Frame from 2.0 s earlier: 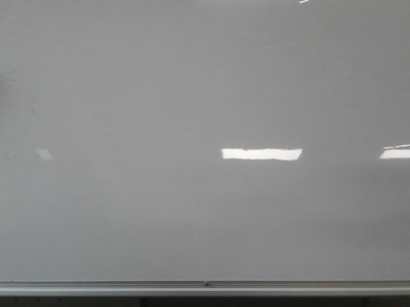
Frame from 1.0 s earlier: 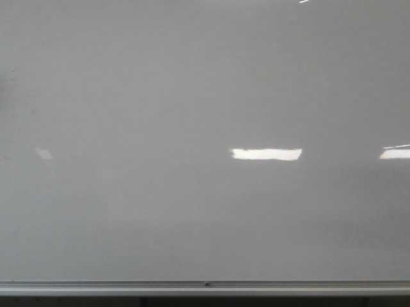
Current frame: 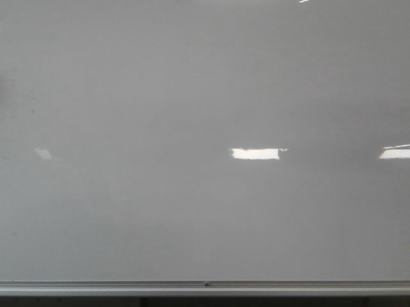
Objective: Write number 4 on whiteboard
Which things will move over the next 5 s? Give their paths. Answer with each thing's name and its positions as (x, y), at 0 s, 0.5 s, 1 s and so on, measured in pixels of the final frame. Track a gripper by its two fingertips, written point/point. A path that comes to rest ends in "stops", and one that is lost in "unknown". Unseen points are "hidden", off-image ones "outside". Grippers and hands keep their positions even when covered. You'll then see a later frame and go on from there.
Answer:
whiteboard marker with taped magnet: hidden hidden hidden hidden hidden hidden hidden hidden (79, 139) (125, 134) (152, 131)
robot's left gripper: outside outside outside outside outside outside outside outside (60, 172)/(64, 178) (116, 170)/(114, 174) (116, 167)/(114, 171)

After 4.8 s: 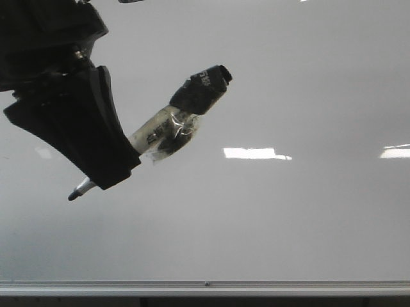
whiteboard marker with taped magnet: (152, 131) (152, 131) (152, 131) (152, 131) (154, 130) (211, 113) (282, 93) (337, 59) (331, 17) (309, 55) (334, 57)
robot's left gripper: (116, 167)/(114, 171) (117, 167)/(114, 171) (117, 167)/(114, 171) (117, 167)/(114, 171) (119, 166)/(116, 171) (142, 142)/(141, 161) (141, 150)/(139, 157) (140, 153)/(140, 153) stops
robot's right gripper: outside (336, 6)/(349, 21) (216, 47)/(232, 68) (197, 90)/(207, 100) (200, 92)/(206, 98) (235, 104)/(240, 110) (384, 52)/(392, 58) (378, 29)/(388, 36) outside (343, 18)/(355, 22) (339, 52)/(351, 56)

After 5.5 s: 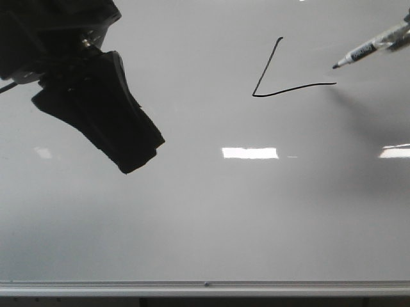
whiteboard marker with taped magnet: (381, 42) (351, 9) (341, 17) (353, 58) (349, 106) (238, 88) (180, 80) (121, 72) (66, 69) (25, 93) (13, 102)
robot's left gripper: (140, 153)/(140, 153) (140, 153)/(140, 153) (140, 153)/(140, 153) (140, 153)/(140, 153) (142, 152)/(142, 152) (184, 111)/(188, 120) (186, 114)/(186, 117) (166, 127)/(166, 130) (40, 85)/(46, 86) outside (5, 126)/(15, 126)
robot's right gripper: outside outside outside (386, 31)/(398, 34) (391, 62)/(403, 65) (275, 49)/(283, 53) (246, 37)/(254, 43) (246, 6)/(263, 20) outside outside outside

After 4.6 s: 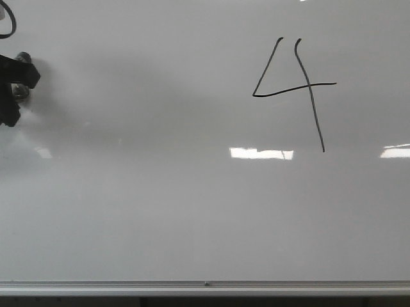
robot's left gripper: outside/(5, 120) (2, 129)/(23, 128) outside/(3, 85) outside outside stops

